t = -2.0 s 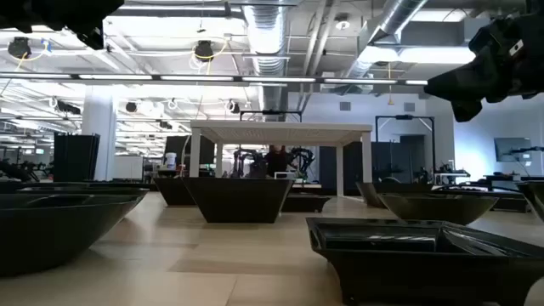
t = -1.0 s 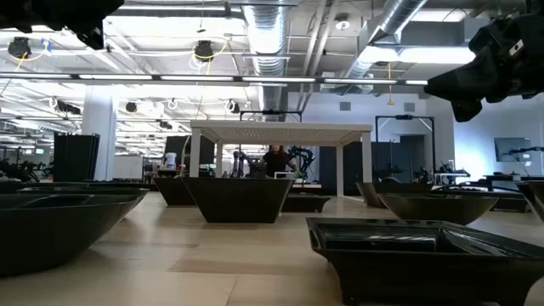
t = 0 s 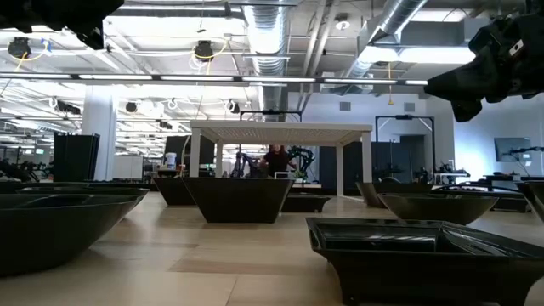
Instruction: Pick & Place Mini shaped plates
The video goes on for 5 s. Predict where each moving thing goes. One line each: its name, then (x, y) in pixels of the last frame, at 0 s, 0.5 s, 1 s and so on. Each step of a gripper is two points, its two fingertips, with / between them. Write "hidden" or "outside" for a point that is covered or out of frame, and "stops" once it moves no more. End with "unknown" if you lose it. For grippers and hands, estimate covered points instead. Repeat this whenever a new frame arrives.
robot's left gripper: outside outside outside outside outside outside outside outside (203, 21)/(202, 11) (204, 137)/(205, 135) (195, 185)/(196, 191)
robot's right gripper: (428, 86)/(425, 91) (428, 86)/(425, 91) (428, 86)/(425, 91) (428, 86)/(425, 91) (428, 86)/(425, 91) (428, 86)/(425, 91) (427, 84)/(424, 89) (431, 14)/(430, 19) (407, 31)/(405, 36) (380, 80)/(378, 89) (380, 85)/(378, 93)

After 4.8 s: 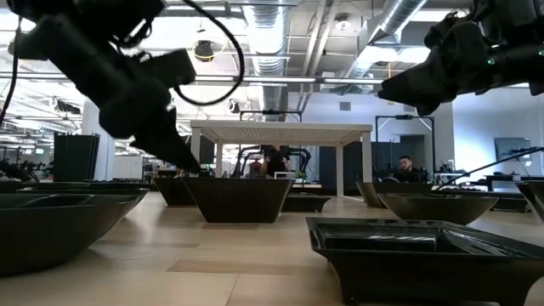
small black square bowl: (184, 191) (184, 191) (220, 97) (239, 53) (234, 82) (229, 111) (228, 117) stops
robot's left gripper: (198, 172)/(199, 175) (195, 188)/(196, 192) (231, 102)/(231, 102) (245, 63)/(245, 63) (235, 104)/(235, 105) (232, 110)/(232, 111) (231, 72)/(233, 75) (155, 112)/(154, 109) (48, 175)/(51, 177) (50, 180)/(53, 183) (60, 179)/(63, 181)

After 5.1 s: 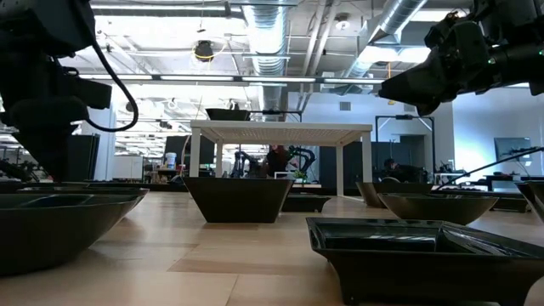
shallow black curved dish: (36, 194) (36, 194) (36, 194) (39, 193) (88, 160) (208, 73) (279, 54) (301, 94) (312, 116) (310, 121) (310, 121)
robot's left gripper: (61, 180)/(62, 181) (58, 185)/(59, 186) (67, 183)/(69, 187) (40, 194)/(43, 199) (74, 179)/(74, 179) (240, 4)/(240, 4) (313, 67)/(313, 67) (317, 104)/(317, 104) (316, 100)/(319, 100) (334, 86)/(339, 85) (303, 49)/(308, 46)
robot's right gripper: (380, 86)/(378, 92) (380, 86)/(378, 92) (380, 86)/(378, 92) (380, 86)/(378, 92) (380, 86)/(378, 92) (380, 86)/(378, 92) (379, 80)/(377, 87) (379, 81)/(377, 88) (379, 82)/(377, 88) (379, 77)/(376, 82) (362, 96)/(359, 100)

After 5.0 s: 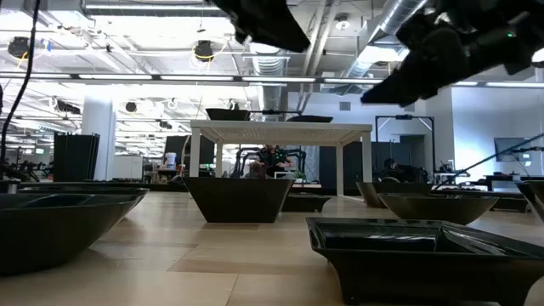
black footed rectangular dish: (303, 202) (303, 202) (303, 202) (303, 202) (310, 203) (311, 203) (311, 203) (310, 202) (306, 196) (313, 134) (306, 108)
robot's left gripper: (303, 49)/(308, 46) (279, 75)/(283, 75) (278, 72)/(283, 71) (278, 72)/(283, 71) (278, 72)/(283, 70) (272, 42)/(277, 38) (264, 42)/(269, 37) (264, 43)/(269, 38) (264, 43)/(269, 38) (264, 37)/(268, 31) (264, 36)/(268, 31)
robot's right gripper: (362, 96)/(359, 100) (325, 149)/(318, 149) (301, 209)/(294, 203) (297, 206)/(293, 202) (306, 149)/(306, 149) (318, 105)/(317, 105) (307, 198)/(295, 188) (307, 205)/(302, 199) (309, 195)/(309, 195) (313, 131)/(313, 131) (325, 50)/(325, 50)

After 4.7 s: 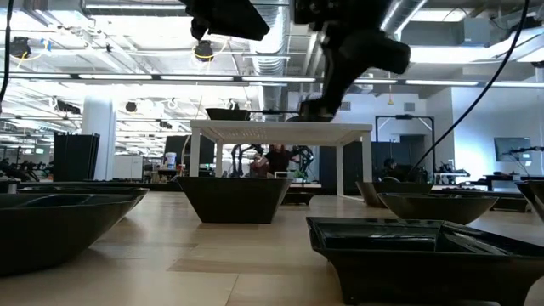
shallow black curved dish: (310, 121) (311, 120) (311, 120) (326, 123) (329, 124) (329, 124) (329, 124) (329, 124) (329, 124) hidden hidden
black footed rectangular dish: (316, 109) (299, 108) (282, 107) (292, 115) (286, 114) (284, 124) stops
robot's right gripper: (325, 102)/(325, 102) (311, 48)/(311, 48) (283, 104)/(283, 104) (293, 113)/(293, 113) (286, 110)/(286, 110) (284, 117)/(284, 115) (309, 69)/(307, 63) (387, 91)/(378, 91) (312, 190)/(306, 180) (294, 208)/(291, 199) (294, 205)/(293, 204)

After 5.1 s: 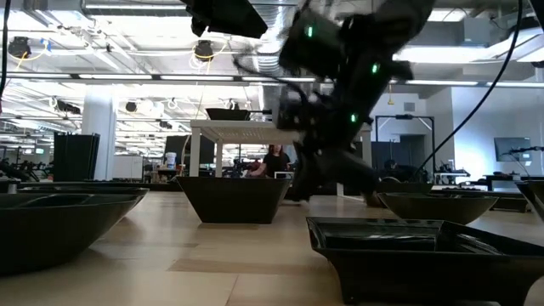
black footed rectangular dish: (293, 195) (293, 135) (292, 91) (284, 96) (286, 106) (286, 109) (286, 110) (285, 114) (285, 119) stops
robot's right gripper: (290, 199)/(290, 198) (284, 135)/(284, 135) (289, 84)/(289, 84) (281, 99)/(281, 99) (284, 109)/(284, 109) (282, 110)/(282, 110) (282, 111)/(283, 111) (283, 112)/(284, 110) (296, 77)/(296, 74) (378, 77)/(378, 76) (413, 166)/(409, 163)

